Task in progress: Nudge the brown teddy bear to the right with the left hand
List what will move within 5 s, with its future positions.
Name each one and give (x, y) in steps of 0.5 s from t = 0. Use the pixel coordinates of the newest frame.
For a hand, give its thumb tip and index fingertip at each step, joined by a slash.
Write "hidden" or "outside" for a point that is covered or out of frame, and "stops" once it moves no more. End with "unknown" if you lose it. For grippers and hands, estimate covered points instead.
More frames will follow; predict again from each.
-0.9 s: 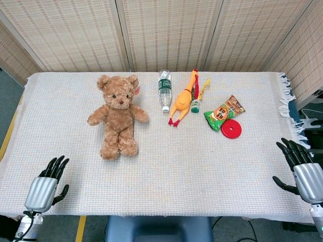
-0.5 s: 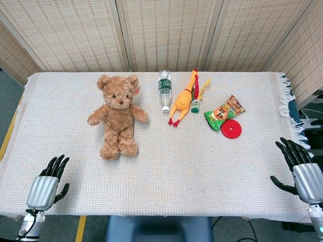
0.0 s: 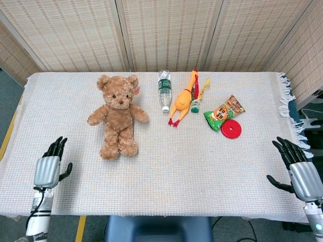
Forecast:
left robot hand: (71, 163)/(67, 138) (84, 140)/(74, 117) (94, 128)/(83, 109) (98, 125)/(90, 110) (97, 124)/(92, 112) (98, 126)/(95, 116) (99, 127)/(95, 118) (98, 126)/(95, 116) (99, 125)/(96, 115) (100, 128)/(97, 117) (94, 142)/(93, 124)
right robot hand: (267, 175)/(273, 141) (265, 178)/(267, 143) (266, 178)/(268, 143) (266, 177)/(268, 142) (265, 177)/(268, 142) (264, 177)/(267, 142) (264, 177)/(266, 142) stops

